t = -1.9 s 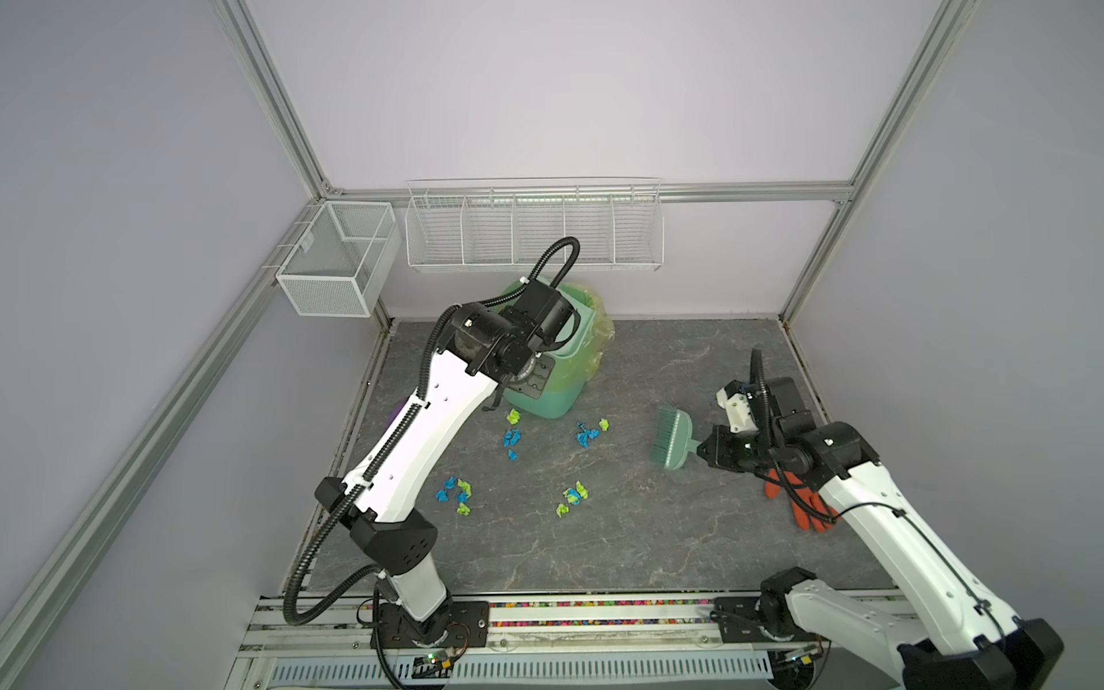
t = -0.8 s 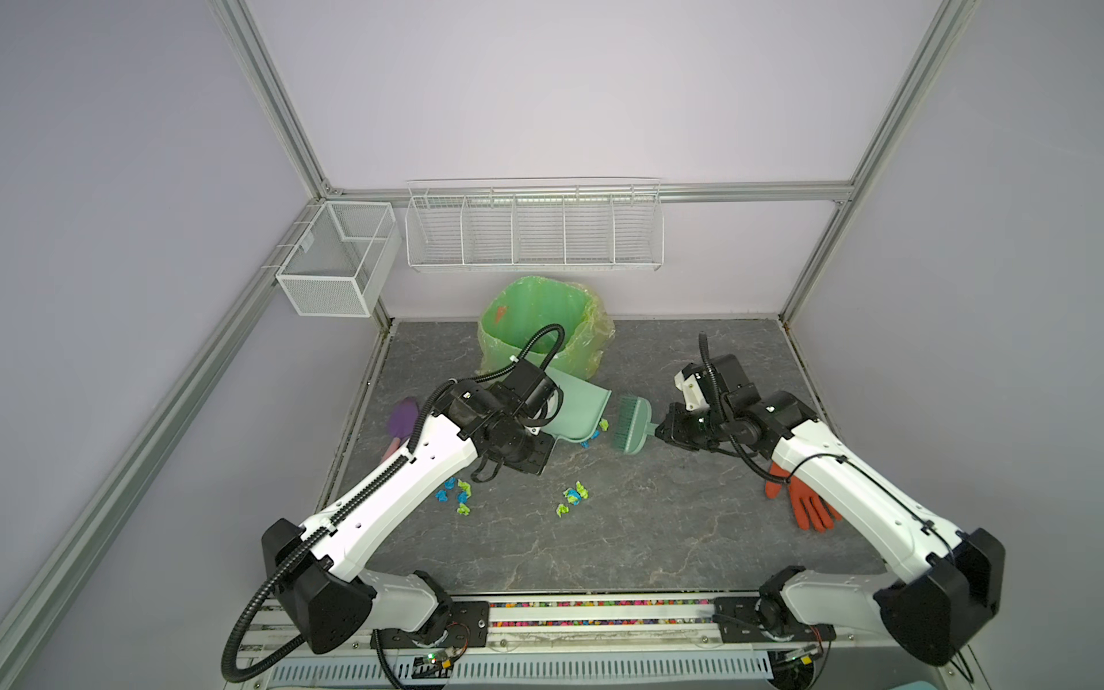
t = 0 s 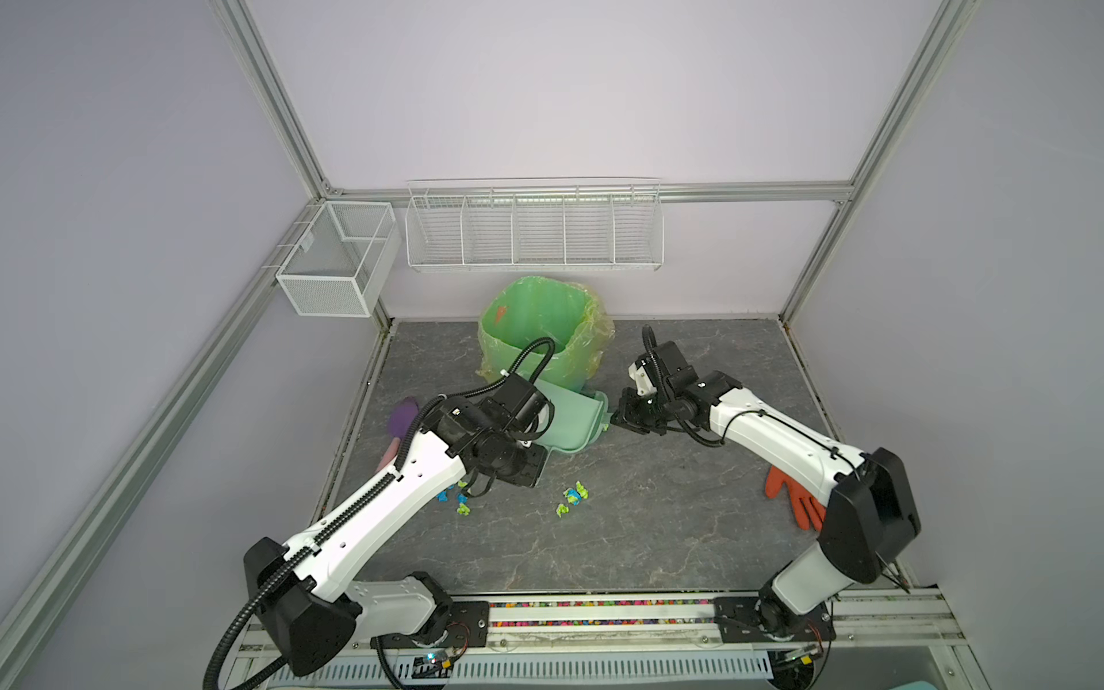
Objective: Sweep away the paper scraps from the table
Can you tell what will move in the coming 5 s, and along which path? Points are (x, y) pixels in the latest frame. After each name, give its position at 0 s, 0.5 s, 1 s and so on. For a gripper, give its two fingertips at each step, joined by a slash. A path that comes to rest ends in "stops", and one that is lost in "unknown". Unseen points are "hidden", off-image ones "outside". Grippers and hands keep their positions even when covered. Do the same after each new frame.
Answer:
green dustpan: (564, 419) (575, 434) (592, 440) (612, 442) (625, 456) (637, 471) stops
green hand brush: (599, 416) (627, 422) (657, 418) (688, 409) (699, 407) (705, 401) (690, 394) (683, 401) (676, 410) (669, 424) (661, 438)
mostly blue paper scraps: hidden (621, 424) (636, 433) (659, 443) (660, 441) (661, 440) (661, 441) (661, 442) (661, 442) (659, 445) (650, 459)
left gripper: (535, 442)/(545, 448) (547, 457)/(557, 464) (565, 461)/(576, 468) (588, 459)/(599, 466) (597, 473)/(607, 480) (606, 489)/(616, 496) (608, 496)/(618, 503) (609, 503)/(619, 510) (609, 501)/(619, 508) stops
right gripper: (614, 414)/(612, 423) (642, 420)/(642, 429) (676, 418)/(675, 427) (711, 412)/(709, 421) (715, 405)/(715, 413) (715, 394)/(716, 403) (700, 385)/(695, 392) (692, 389)/(685, 396) (683, 397)/(676, 404) (676, 411)/(669, 417) (669, 424)/(662, 430)

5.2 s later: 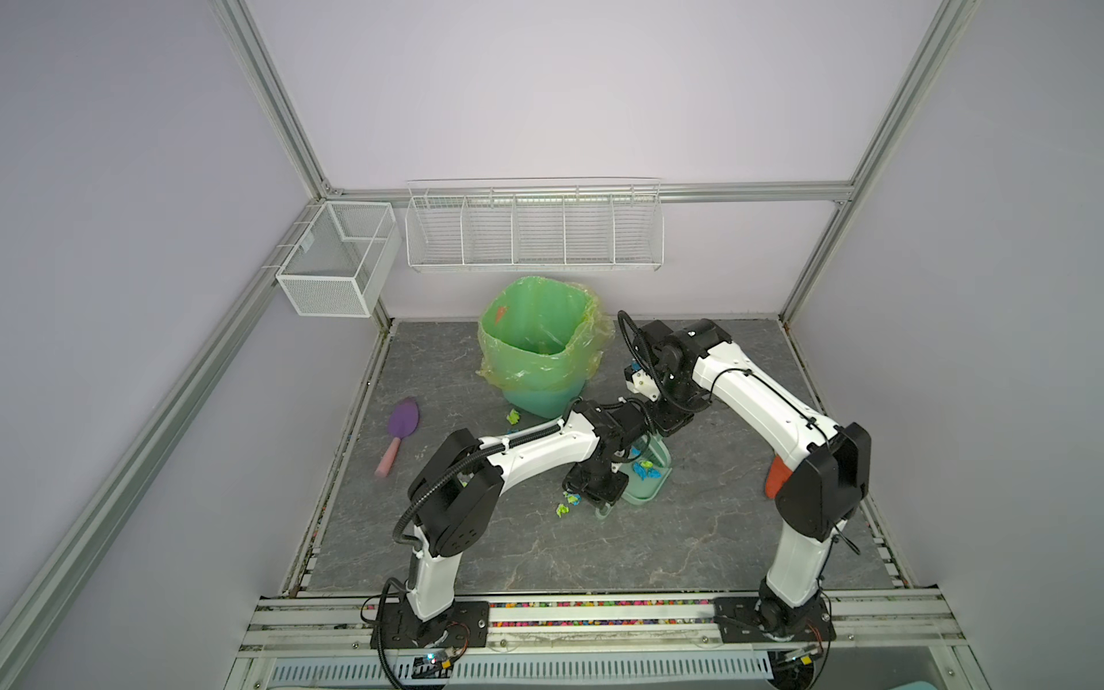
green dustpan: (638, 478) (638, 475) (638, 474) (638, 474) (638, 469) (637, 456) (639, 441) (644, 420) (649, 398) (644, 370) (622, 343)
green hand brush: (657, 443) (657, 437) (664, 431) (676, 425) (693, 419) (708, 417) (715, 421) (719, 424) (719, 427) (719, 432) (717, 436)
mostly blue paper scraps: (645, 467) (640, 475) (638, 478) (638, 477) (638, 470) (638, 459) (641, 445) (644, 427) (645, 409) (640, 384) (622, 358)
left gripper: (609, 492)/(619, 499) (609, 489)/(619, 496) (609, 488)/(619, 495) (609, 487)/(619, 494) (608, 482)/(619, 489) (608, 472)/(618, 479) (609, 459)/(619, 466) (611, 441)/(621, 448) (614, 422)/(625, 428) (612, 397)/(622, 404) (593, 372)/(604, 379)
right gripper: (666, 428)/(659, 433) (667, 425)/(667, 433) (675, 421)/(678, 430) (688, 417)/(691, 425) (706, 414)/(707, 423) (722, 417)/(722, 425) (729, 423)/(729, 432) (732, 428)/(732, 437) (733, 434)/(732, 442) (733, 438)/(731, 447) (732, 443)/(730, 452)

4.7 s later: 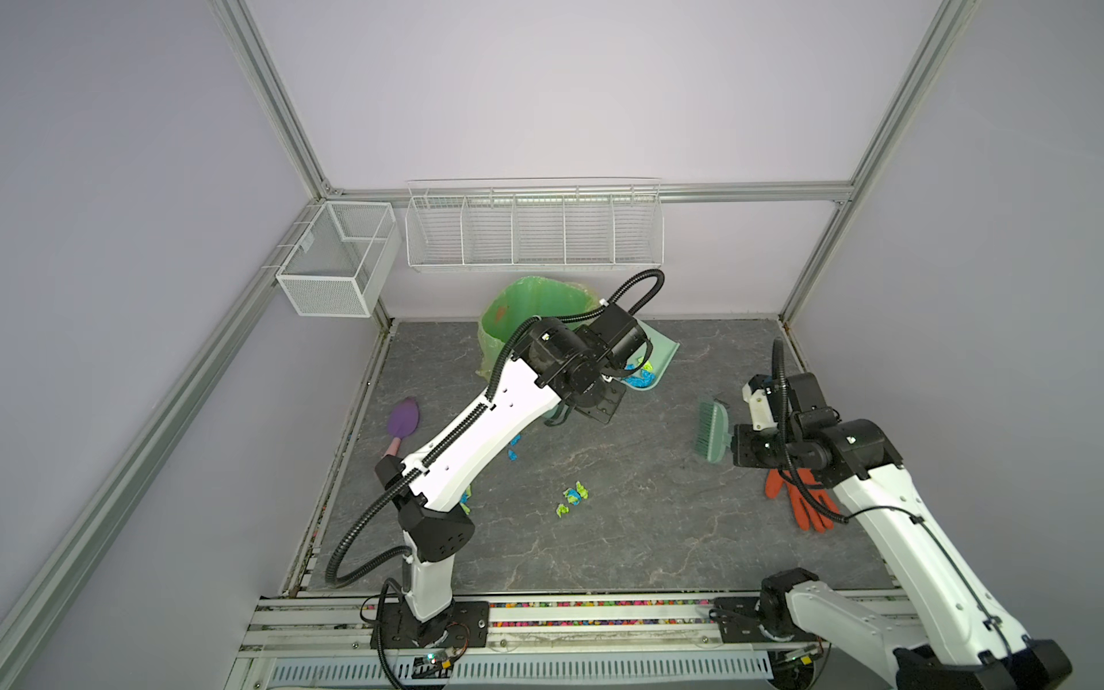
green dustpan: (640, 357) (611, 333) (581, 309) (550, 296) (527, 288) (514, 290) (506, 289) (507, 286) (519, 293) (523, 286) (539, 286)
green hand brush: (719, 433) (716, 438) (712, 443) (710, 445) (709, 446) (709, 446) (710, 449) (708, 450) (704, 449) stops
mostly blue paper scraps: (637, 373) (612, 348) (586, 323) (562, 312) hidden hidden hidden hidden hidden hidden hidden
left gripper: (609, 386)/(619, 393) (583, 363)/(593, 369) (557, 340)/(568, 345) (532, 330)/(542, 335) (520, 324)/(530, 327) (513, 326)/(524, 327) (506, 325)/(517, 326) (504, 322)/(514, 324) (508, 328)/(519, 331) (511, 322)/(521, 325) (521, 321)/(531, 325)

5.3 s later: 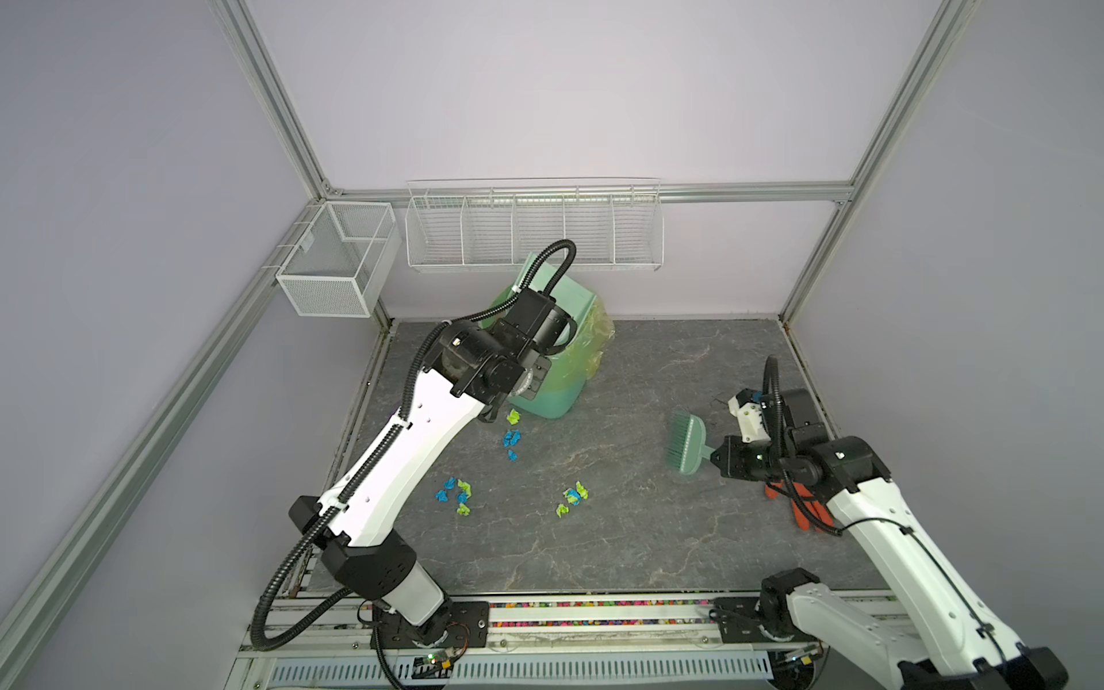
green dustpan: (554, 302) (564, 341) (568, 369) (572, 390) (574, 393) (573, 398) (571, 400) (571, 403) (570, 412) (573, 427) (589, 449)
green hand brush: (693, 445) (682, 436) (661, 437) (635, 444) (604, 462) (581, 481) (569, 493) (592, 485) (618, 475) (641, 463) (643, 444)
mostly green paper scraps: (573, 499) (573, 499) (573, 499) (573, 499) (573, 499) hidden hidden hidden hidden hidden (637, 478)
left gripper: (528, 335)/(538, 340) (534, 371)/(544, 377) (538, 398)/(549, 405) (542, 418)/(552, 425) (543, 419)/(554, 426) (543, 423)/(554, 430) (542, 426)/(552, 433) (542, 429)/(552, 436) (540, 438)/(551, 445) (543, 451)/(553, 458) (556, 475)/(567, 482)
right gripper: (712, 452)/(711, 461) (704, 446)/(701, 455) (685, 445)/(682, 454) (662, 448)/(660, 457) (633, 464)/(631, 473) (607, 478)/(607, 487) (593, 488)/(593, 497) (615, 480)/(615, 488) (640, 468)/(640, 477) (663, 457)/(663, 465) (666, 440)/(667, 448)

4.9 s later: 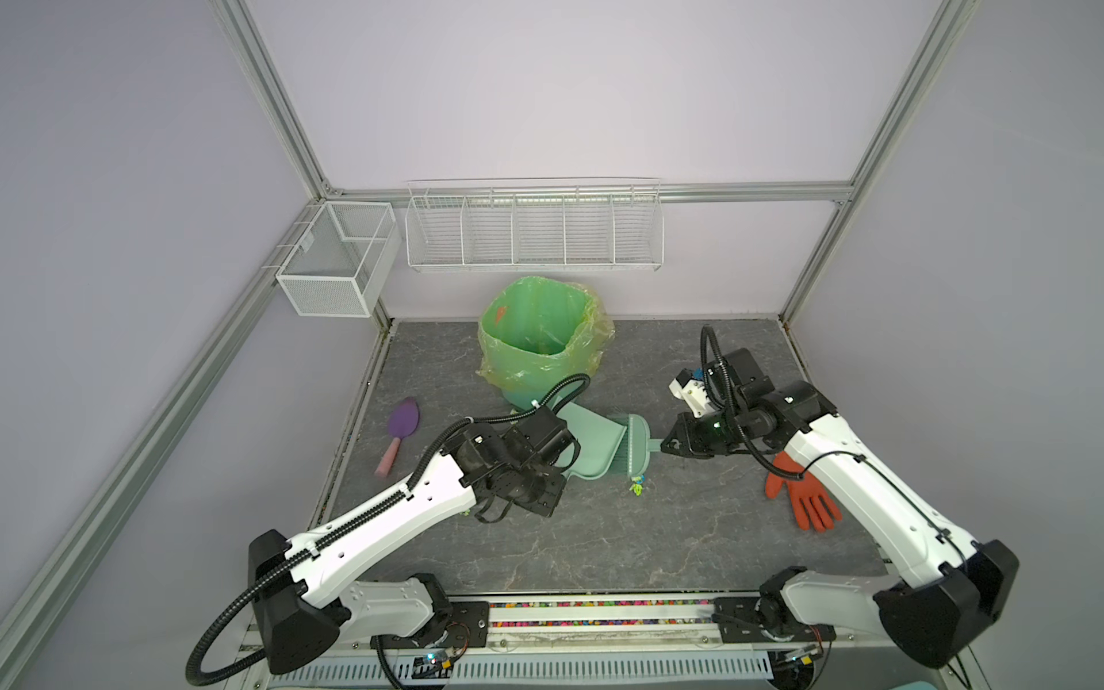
green dustpan: (586, 443) (599, 474) (609, 497) (615, 514) (619, 521) (623, 525) (623, 521) (623, 511) (624, 499) (624, 479) (624, 450)
green hand brush: (637, 445) (671, 438) (679, 443) (673, 442) (662, 445) (651, 449) (641, 471) (645, 471) (658, 449) (673, 434) (684, 430)
mostly green paper scraps: (637, 478) (637, 478) (637, 478) (637, 478) (636, 478) (635, 479) (620, 500) (611, 508) (612, 499) (612, 482) (611, 462)
left gripper: (554, 469)/(564, 476) (567, 499)/(577, 506) (576, 521)/(586, 528) (583, 535)/(594, 542) (588, 542)/(598, 549) (592, 547)/(602, 554) (592, 544)/(603, 551) (592, 535)/(603, 542) (593, 523)/(604, 530) (593, 503)/(604, 510) (592, 478)/(602, 485)
right gripper: (661, 442)/(661, 450) (689, 432)/(691, 440) (694, 434)/(696, 442) (685, 431)/(688, 438) (673, 431)/(677, 438) (661, 434)/(665, 441) (650, 454)/(655, 461) (658, 459)/(662, 467) (678, 446)/(680, 454) (694, 439)/(694, 447) (703, 437)/(702, 445)

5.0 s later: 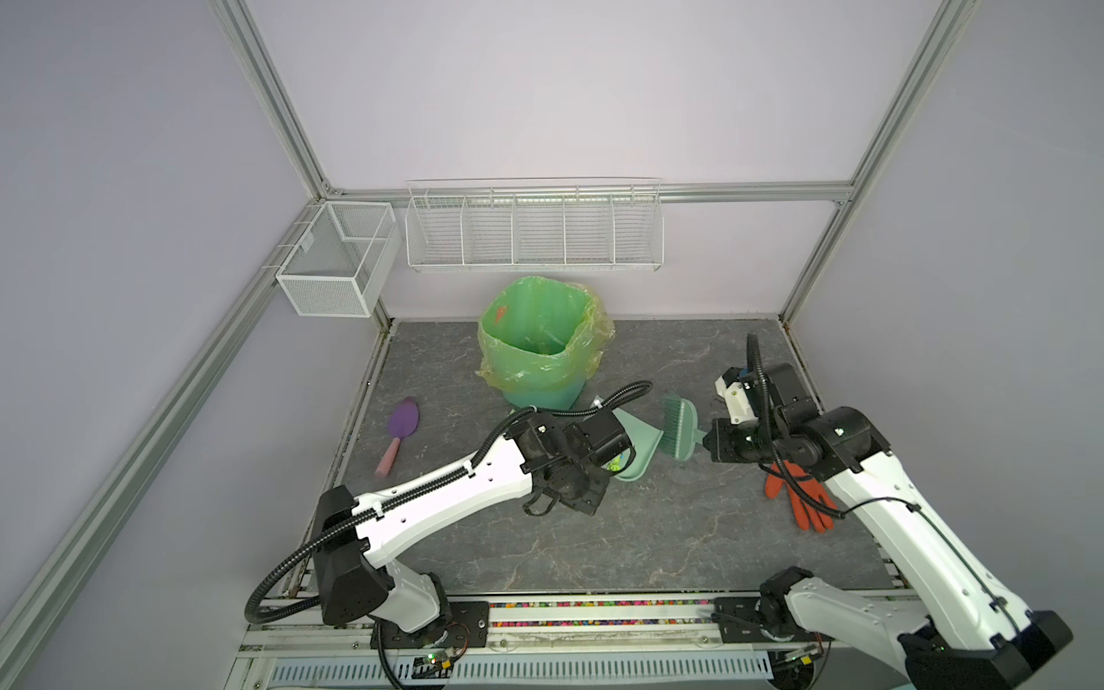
green dustpan: (624, 448) (611, 417) (588, 379) (564, 341) (544, 312) (527, 300) (504, 286) (515, 286) (533, 301) (538, 302) (535, 278)
green hand brush: (685, 430) (682, 436) (680, 437) (678, 438) (677, 438) (675, 443) stops
mostly green paper scraps: (611, 461) (600, 432) (580, 398) (559, 363) (541, 332) hidden hidden hidden hidden hidden hidden
left gripper: (592, 476)/(602, 483) (578, 446)/(588, 453) (557, 410)/(567, 417) (535, 374)/(546, 380) (519, 346)/(530, 351) (509, 335)/(520, 340) (500, 323)/(510, 325) (507, 323)/(518, 326) (517, 336)/(527, 340) (519, 336)/(530, 341) (519, 315)/(530, 319)

